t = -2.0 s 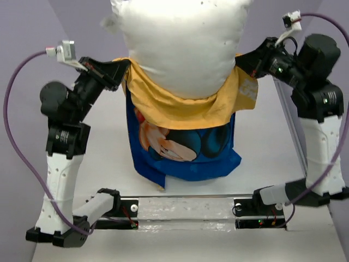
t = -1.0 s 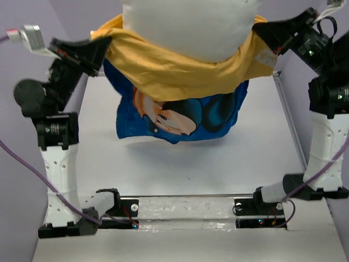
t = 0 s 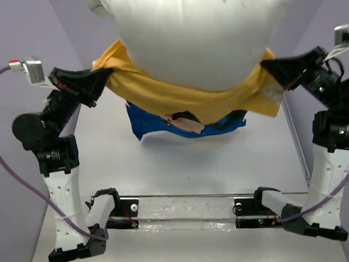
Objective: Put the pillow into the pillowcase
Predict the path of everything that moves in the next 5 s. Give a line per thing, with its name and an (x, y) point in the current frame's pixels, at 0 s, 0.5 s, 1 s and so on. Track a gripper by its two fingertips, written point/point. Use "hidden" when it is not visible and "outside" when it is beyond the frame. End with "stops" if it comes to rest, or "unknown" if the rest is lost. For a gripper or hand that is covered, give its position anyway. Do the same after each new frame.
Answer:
white pillow: (194, 55) (190, 59) (187, 73) (182, 64) (181, 71) (180, 60) (192, 88) (183, 82) (183, 73) (185, 89) (172, 65)
blue and yellow Mickey Mouse pillowcase: (189, 98) (189, 94) (188, 106) (180, 94) (184, 93) (180, 82) (188, 109) (183, 104) (183, 93) (187, 110) (172, 79)
robot's left gripper: (113, 63)/(113, 63) (110, 52)/(110, 52) (111, 41)/(111, 41) (109, 51)/(109, 51) (108, 51)/(108, 51) (92, 27)/(92, 27) (97, 48)/(97, 48) (108, 66)/(108, 66) (113, 46)/(113, 46) (109, 50)/(109, 50) (113, 20)/(113, 20)
robot's right gripper: (262, 58)/(262, 58) (268, 44)/(268, 44) (267, 37)/(267, 37) (258, 49)/(258, 49) (251, 40)/(251, 40) (267, 21)/(267, 21) (277, 35)/(277, 35) (256, 48)/(256, 48) (247, 38)/(247, 38) (270, 30)/(270, 30) (222, 16)/(222, 16)

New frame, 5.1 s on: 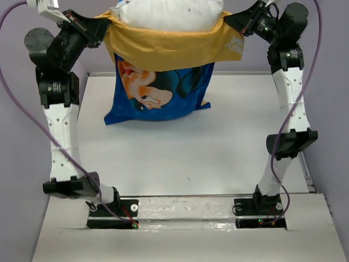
white pillow: (166, 54) (169, 112) (165, 120) (169, 119) (169, 119) (161, 113) (154, 106) (155, 106) (156, 106) (157, 106) (160, 105)
blue and yellow Mickey Mouse pillowcase: (166, 65) (164, 110) (164, 120) (166, 118) (166, 118) (160, 114) (155, 108) (155, 109) (156, 109) (159, 110) (164, 109)
robot's left gripper: (108, 18)/(108, 18) (140, 134)/(147, 137) (140, 128)/(151, 141) (202, 140)/(216, 154) (207, 134)/(219, 149) (207, 134)/(207, 134) (183, 108)/(183, 108) (188, 109)/(188, 109) (188, 111)/(188, 111) (188, 108)/(188, 108) (180, 104)/(180, 104)
robot's right gripper: (224, 18)/(224, 18) (213, 98)/(213, 98) (224, 115)/(224, 115) (227, 116)/(227, 116) (227, 119)/(227, 119) (227, 113)/(236, 116) (217, 132)/(217, 132) (197, 134)/(201, 135) (201, 128)/(206, 131) (204, 131)/(204, 131) (218, 137)/(218, 137)

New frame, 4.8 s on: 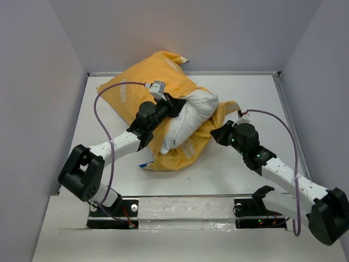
white pillow: (159, 105) (161, 105) (181, 108) (187, 107) (194, 107) (194, 111) (194, 112) (194, 112) (189, 111) (167, 119) (140, 130)
blue and yellow Mickey Mouse pillowcase: (162, 110) (166, 109) (185, 111) (192, 111) (198, 111) (199, 115) (199, 117) (200, 117) (195, 115) (173, 122) (146, 132)
robot's left gripper: (184, 99)/(184, 99) (181, 106)/(181, 106) (202, 121)/(202, 121) (205, 125)/(205, 125) (214, 128)/(214, 128) (202, 132)/(214, 138) (162, 146)/(177, 149) (174, 154)/(187, 160) (190, 162)/(190, 162) (198, 164)/(198, 164) (189, 156)/(189, 156)
robot's right gripper: (210, 133)/(210, 133) (222, 138)/(222, 138) (207, 128)/(207, 128) (220, 124)/(220, 124) (225, 121)/(225, 121) (234, 128)/(235, 128) (221, 117)/(234, 118) (227, 119)/(235, 120) (201, 124)/(201, 124) (176, 113)/(185, 110) (203, 147)/(203, 147)

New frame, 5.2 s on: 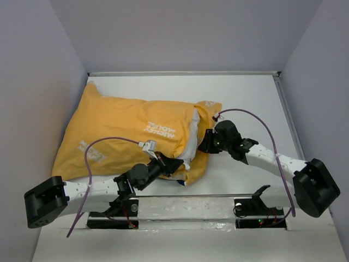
white pillow: (128, 135) (127, 135) (127, 135) (125, 134) (125, 134) (125, 134) (128, 133) (134, 131) (139, 129) (143, 130) (146, 131)
blue and yellow Mickey Mouse pillowcase: (134, 136) (133, 136) (133, 136) (131, 135) (131, 135) (131, 135) (134, 134) (140, 133) (146, 133) (149, 133) (151, 133)
robot's left gripper: (182, 159)/(182, 159) (180, 159)/(180, 159) (179, 159)/(179, 159) (178, 156)/(178, 156) (178, 156)/(178, 156) (180, 157)/(180, 157) (177, 147)/(177, 147) (188, 141)/(188, 141) (185, 154)/(188, 156) (151, 135)/(163, 133) (131, 151)/(146, 142)
robot's right gripper: (197, 149)/(201, 149) (190, 156)/(195, 156) (197, 151)/(197, 151) (200, 146)/(204, 145) (192, 153)/(202, 152) (193, 153)/(195, 153) (199, 149)/(199, 149) (208, 142)/(208, 142) (182, 130)/(195, 126) (194, 151)/(205, 143) (198, 169)/(208, 163)

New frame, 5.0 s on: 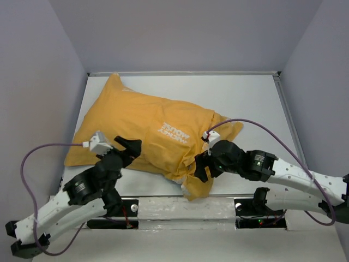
white pillow: (146, 131) (146, 129) (154, 128) (154, 128) (155, 125) (152, 135) (145, 157) (145, 143) (148, 128) stops
blue and yellow Mickey Mouse pillowcase: (151, 133) (151, 131) (160, 130) (160, 130) (160, 127) (157, 136) (148, 157) (148, 143) (150, 128) stops
robot's left gripper: (127, 150)/(140, 141) (140, 142)/(150, 137) (148, 138)/(163, 134) (121, 148)/(133, 137) (112, 146)/(123, 133) (113, 120)/(113, 120) (87, 112)/(89, 112) (140, 91)/(156, 85) (123, 112)/(139, 107) (116, 127)/(129, 118) (116, 128)/(129, 119)
robot's right gripper: (195, 173)/(208, 165) (205, 143)/(205, 143) (185, 155)/(199, 147) (202, 177)/(218, 170) (197, 168)/(214, 163) (201, 158)/(201, 158) (232, 140)/(232, 140) (229, 92)/(246, 99) (191, 125)/(203, 123) (207, 132)/(217, 132) (206, 121)/(214, 121)

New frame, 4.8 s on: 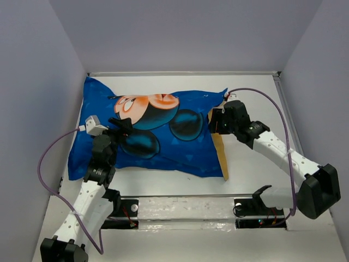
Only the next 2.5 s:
white pillow: (148, 129) (149, 129) (155, 126) (158, 125) stops
blue and yellow Mickey Mouse pillowcase: (150, 129) (151, 129) (157, 126) (159, 125) stops
robot's left gripper: (116, 128)/(129, 118) (117, 129)/(129, 120) (123, 131)/(135, 124) (110, 108)/(127, 105) (93, 113)/(115, 113) (95, 116)/(116, 122)
robot's right gripper: (209, 126)/(218, 126) (214, 118)/(214, 118) (246, 109)/(255, 113) (195, 102)/(195, 102) (197, 109)/(209, 109) (277, 137)/(292, 123)

